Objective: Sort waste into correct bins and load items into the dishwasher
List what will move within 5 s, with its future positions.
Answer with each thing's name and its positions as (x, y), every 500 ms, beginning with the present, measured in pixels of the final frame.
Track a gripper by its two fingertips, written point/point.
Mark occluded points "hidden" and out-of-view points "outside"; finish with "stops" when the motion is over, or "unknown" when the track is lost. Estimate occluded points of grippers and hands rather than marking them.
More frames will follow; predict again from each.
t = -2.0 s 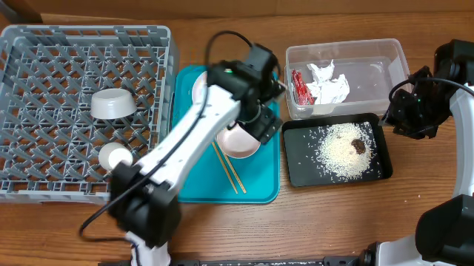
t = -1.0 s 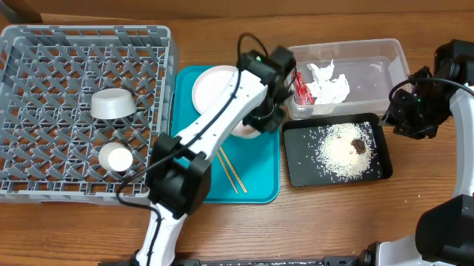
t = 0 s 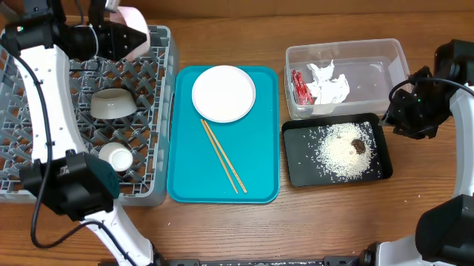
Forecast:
pink bowl: (133, 33) (139, 35) (129, 47) (123, 59) (123, 69) hidden hidden (123, 69) stops
robot's left gripper: (146, 37)/(146, 37) (149, 37)/(149, 37) (133, 49)/(133, 49) (112, 64)/(118, 58) (94, 76)/(105, 64) (112, 63)/(145, 55) (129, 102)/(166, 88) (146, 148)/(188, 134) (178, 162)/(214, 153) (190, 167)/(224, 163) (199, 170)/(220, 168)
robot's right gripper: (379, 129)/(392, 135) (379, 129)/(392, 135) (379, 130)/(392, 136) (379, 131)/(392, 137) (377, 132)/(394, 140) (375, 131)/(396, 140) (374, 133)/(397, 143) stops

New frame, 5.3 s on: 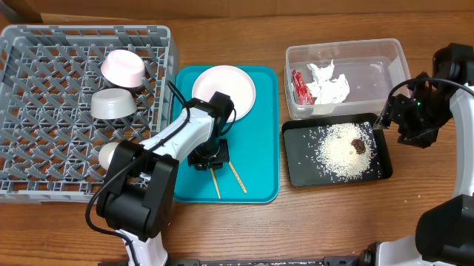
wooden chopstick: (209, 159) (206, 155) (187, 140) (155, 123) hidden hidden hidden hidden hidden hidden hidden
wooden chopstick: (226, 157) (226, 157) (226, 157) (226, 157) (226, 157) (226, 157) (226, 157) (226, 157) (226, 157) (218, 153) (188, 133)
robot's left gripper: (206, 169)/(213, 169) (209, 168)/(209, 168) (189, 142)/(189, 142) (146, 123)/(152, 123) (162, 126)/(182, 125) (212, 142)/(232, 139) (215, 161)/(233, 156) (213, 159)/(231, 152) (221, 160)/(233, 155) (221, 159)/(221, 158) (188, 131)/(189, 131)

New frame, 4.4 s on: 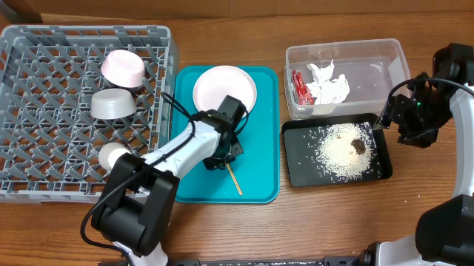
wooden chopstick: (224, 157) (194, 137) (169, 129) (147, 128) (148, 128) (149, 128) (149, 128) (149, 128) (149, 128) hidden (149, 128)
pale pink plate: (224, 94) (224, 94) (224, 94) (224, 94) (224, 95) (224, 96) (221, 103) (213, 113) (205, 97) (189, 71) (170, 70)
robot's left gripper: (224, 159)/(224, 159) (196, 139)/(196, 139) (152, 117)/(152, 117) (149, 118)/(162, 119) (194, 96)/(214, 102) (227, 111)/(246, 125) (228, 132)/(235, 137) (237, 136)/(237, 136) (240, 103)/(240, 103) (203, 69)/(203, 69) (171, 61)/(171, 61)

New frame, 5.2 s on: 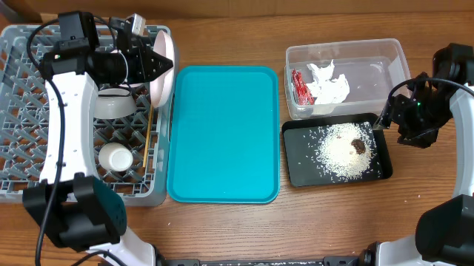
pale pink plate: (162, 69) (157, 83) stops
robot's left gripper: (171, 64)/(171, 64) (154, 70)/(165, 66) (134, 78)/(163, 69) (129, 116)/(169, 110) (125, 132)/(166, 125) (119, 155)/(162, 150) (119, 168)/(163, 163) stops
robot's right gripper: (373, 133)/(397, 144) (373, 133)/(397, 144) (361, 121)/(396, 138) (310, 98)/(345, 99) (314, 107)/(351, 107) (335, 138)/(376, 134) (340, 159)/(382, 155) (343, 163)/(385, 160) (345, 160)/(387, 154) (342, 149)/(384, 141) (337, 154)/(376, 149)

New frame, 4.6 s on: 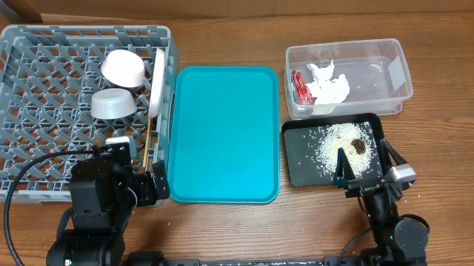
robot's left gripper: (120, 168)/(163, 163) (120, 168)/(163, 163) (120, 168)/(163, 163) (120, 168)/(163, 163) (120, 164)/(163, 161) (136, 154)/(176, 155) (140, 155)/(179, 157) stops

